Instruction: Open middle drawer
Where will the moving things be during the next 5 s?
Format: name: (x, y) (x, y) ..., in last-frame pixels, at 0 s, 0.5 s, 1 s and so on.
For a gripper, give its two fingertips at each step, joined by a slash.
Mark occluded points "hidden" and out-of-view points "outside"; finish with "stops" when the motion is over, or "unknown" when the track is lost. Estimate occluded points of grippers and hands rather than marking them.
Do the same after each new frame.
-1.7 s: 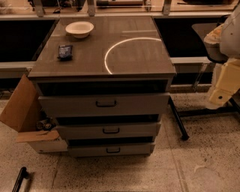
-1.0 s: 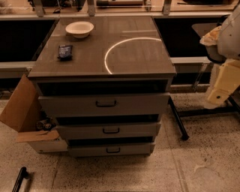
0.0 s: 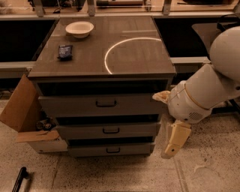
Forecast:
robot gripper: (153, 97)/(164, 156) (150, 99)/(161, 157) (144, 106)/(152, 160) (139, 115)/(143, 163) (138, 117)/(140, 164) (136, 121)/(138, 163) (135, 123)/(137, 163) (135, 125)/(137, 163) (135, 124)/(138, 162) (135, 123)/(139, 160) (134, 121)/(139, 156)

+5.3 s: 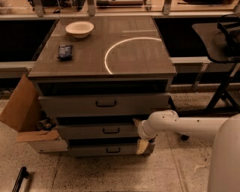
gray drawer with black handle: (109, 129) (109, 129) (109, 129) (108, 133) (108, 141) (108, 143) (108, 144) (107, 146) stops
robot gripper: (133, 119)/(138, 153) (134, 119)/(138, 152) (134, 120)/(137, 149) (134, 129)/(136, 147) (136, 145)/(137, 153) (136, 149)/(138, 157) (136, 149)/(138, 158) (138, 161)/(140, 166) (139, 167)/(141, 171) (138, 166)/(141, 172) (138, 166)/(143, 177)

